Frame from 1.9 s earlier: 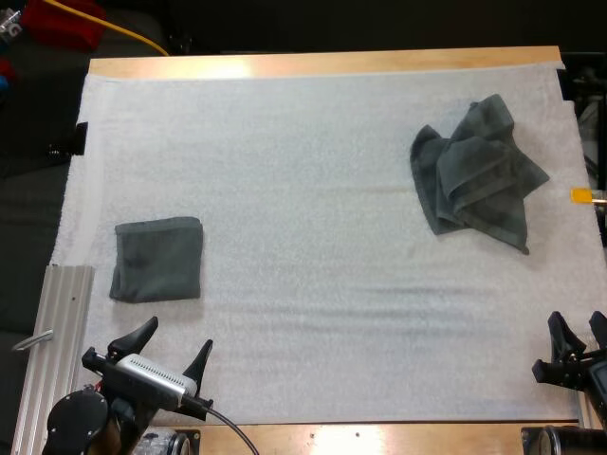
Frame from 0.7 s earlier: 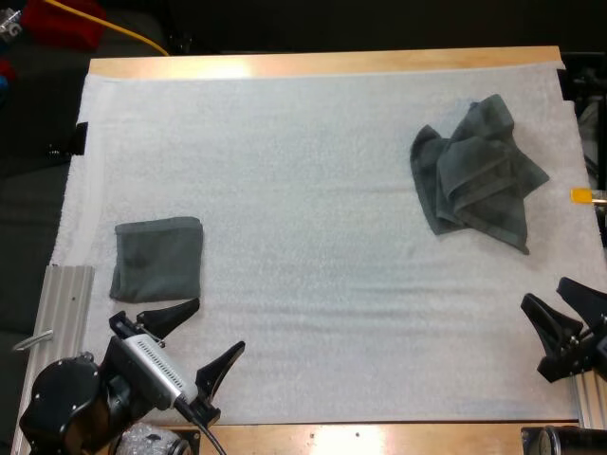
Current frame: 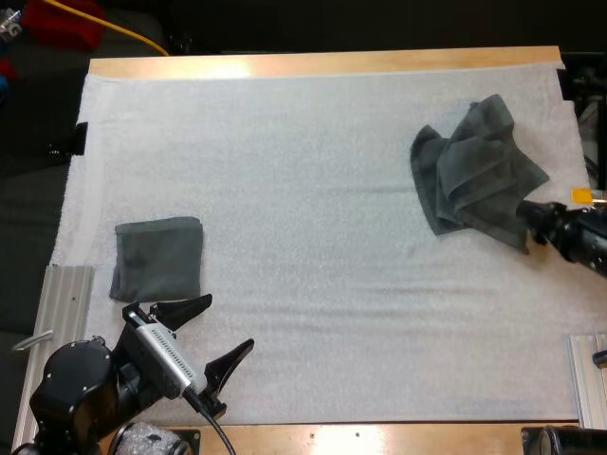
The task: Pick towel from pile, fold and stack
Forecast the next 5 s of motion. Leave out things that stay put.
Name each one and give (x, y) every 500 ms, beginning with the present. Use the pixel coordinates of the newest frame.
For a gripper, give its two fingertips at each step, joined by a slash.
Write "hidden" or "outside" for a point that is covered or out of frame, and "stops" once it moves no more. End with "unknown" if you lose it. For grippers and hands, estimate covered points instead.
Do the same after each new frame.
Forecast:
dark gray towel: (486, 190) (486, 190) (485, 189) (483, 188) (481, 178) (472, 164) (444, 158) (377, 191) (311, 227) (304, 242) (341, 260)
robot's right gripper: (524, 213)/(558, 212) (497, 195)/(524, 204) (478, 183)/(499, 198) (476, 178)/(489, 188) (486, 163)/(486, 164) (487, 131)/(488, 131) (455, 118)/(456, 117) (371, 162)/(371, 162) (303, 196)/(304, 195) (295, 217)/(296, 217) (355, 231)/(356, 230)

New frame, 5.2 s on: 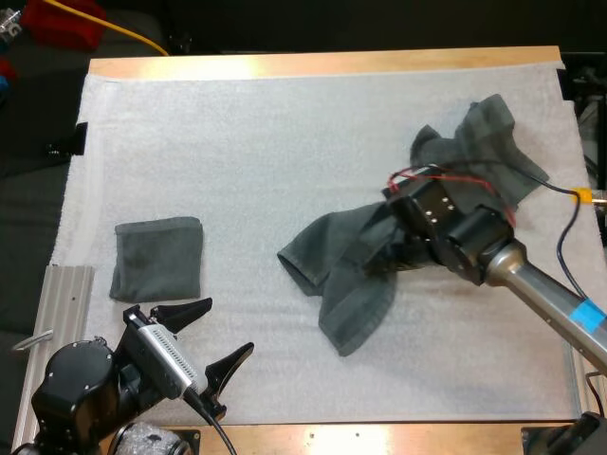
dark gray towel: (356, 267) (384, 275) (387, 276) (387, 276) (387, 276) (387, 276) (387, 276) (387, 276) (387, 276) (387, 276) (392, 282)
robot's right gripper: (393, 241)/(394, 241) (457, 257)/(461, 253) (464, 249)/(504, 223) (458, 257)/(502, 234) (416, 262)/(454, 237) (449, 246)/(492, 230) (464, 238)/(503, 234) (454, 242)/(490, 240) (458, 238)/(488, 238) (464, 243)/(479, 243) (483, 253)/(486, 253)

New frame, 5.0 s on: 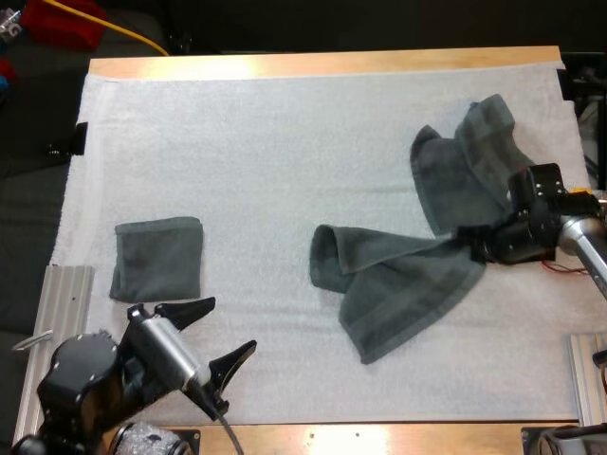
dark gray towel: (392, 282) (400, 290) (400, 290) (400, 290) (400, 290) (400, 290) (400, 290) (400, 291) (398, 292) (392, 296) (385, 301)
robot's left gripper: (215, 305)/(252, 338) (255, 312)/(282, 339) (279, 341)/(301, 352) (325, 349)/(349, 363) (356, 350)/(382, 355) (376, 337)/(403, 338) (372, 347)/(399, 346) (375, 347)/(387, 346) (376, 346)/(376, 346) (348, 319)/(348, 319) (325, 279)/(325, 279)
robot's right gripper: (483, 253)/(486, 253) (499, 279)/(502, 279) (499, 279)/(502, 279) (499, 279)/(502, 279) (499, 279)/(502, 279) (497, 280)/(501, 279) (498, 280)/(501, 280) (498, 280)/(501, 280) (484, 281)/(488, 280) (489, 272)/(492, 271) (462, 287)/(465, 286)

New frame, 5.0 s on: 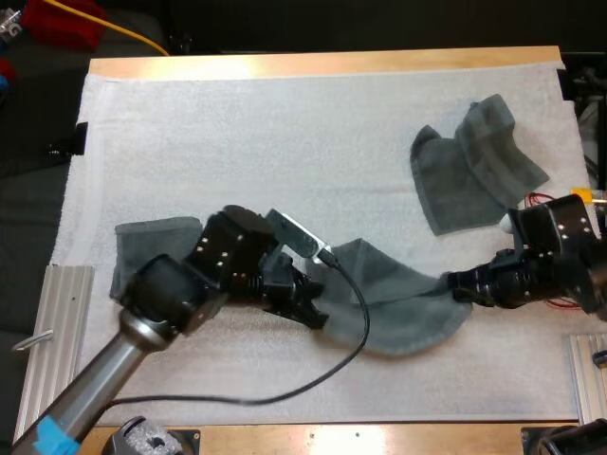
dark gray towel: (385, 301) (406, 292) (448, 267) (452, 271) (383, 297) (358, 298) (337, 286) stops
robot's left gripper: (325, 279)/(325, 279) (305, 281)/(316, 287) (290, 281)/(324, 300) (290, 281)/(324, 300) (280, 291)/(314, 310) (264, 295)/(299, 315) (259, 293)/(295, 313) (243, 281)/(281, 301) (259, 308)/(294, 326) (276, 330)/(308, 347) (315, 350)/(346, 374)
robot's right gripper: (462, 287)/(465, 286) (466, 246)/(469, 245) (491, 198)/(495, 196) (441, 213)/(444, 211) (323, 238)/(326, 236) (293, 264)/(311, 248) (331, 260)/(364, 226) (385, 258)/(423, 227) (429, 270)/(468, 250) (444, 247)/(481, 235) (429, 248)/(461, 239)

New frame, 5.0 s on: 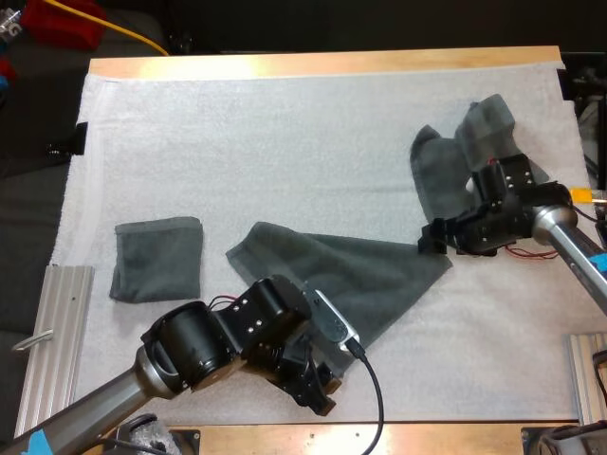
dark gray towel: (337, 286) (337, 286) (337, 286) (337, 286) (337, 286) (338, 286) (338, 287) (338, 287) (341, 284) (351, 269) (375, 284)
robot's left gripper: (315, 350)/(346, 374) (310, 355)/(342, 379) (310, 355)/(342, 379) (319, 349)/(350, 373) (329, 355)/(358, 378) (347, 352)/(375, 378) (337, 350)/(364, 375) (342, 355)/(357, 369) (348, 362)/(350, 363) (339, 324)/(341, 326) (330, 266)/(332, 268)
robot's right gripper: (429, 248)/(461, 239) (427, 256)/(458, 247) (437, 268)/(455, 263) (447, 264)/(449, 263) (449, 266)/(451, 266) (450, 270)/(451, 269) (451, 270)/(452, 270) (451, 270)/(452, 270) (451, 271)/(452, 271) (461, 257)/(462, 257) (483, 245)/(484, 244)

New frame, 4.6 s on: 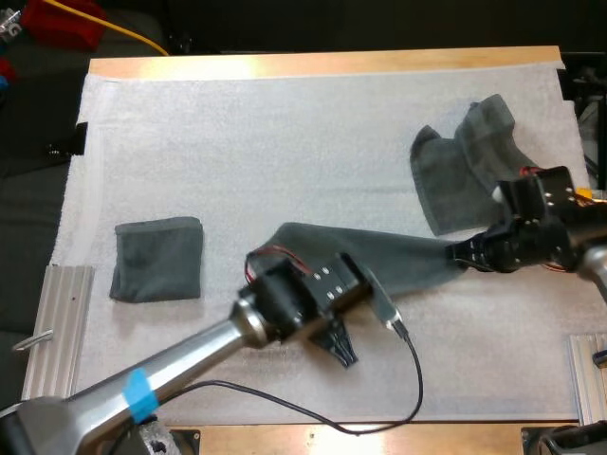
dark gray towel: (353, 266) (380, 288) (387, 334) (365, 340) (352, 314) (352, 292) (354, 284) stops
robot's left gripper: (336, 304)/(338, 306) (325, 264)/(327, 266) (316, 319)/(318, 321) (288, 314)/(290, 315) (285, 240)/(288, 241) (287, 214)/(289, 214) (273, 202)/(291, 209) (251, 205)/(289, 220) (241, 248)/(281, 260) (224, 317)/(264, 328) (211, 348)/(250, 359)
robot's right gripper: (469, 254)/(470, 254) (476, 253)/(478, 252) (457, 321)/(458, 320) (427, 319)/(429, 318) (411, 248)/(413, 248) (406, 218)/(407, 218) (411, 203)/(419, 206) (398, 203)/(446, 200) (432, 240)/(484, 227) (462, 272)/(517, 257) (486, 335)/(540, 322)

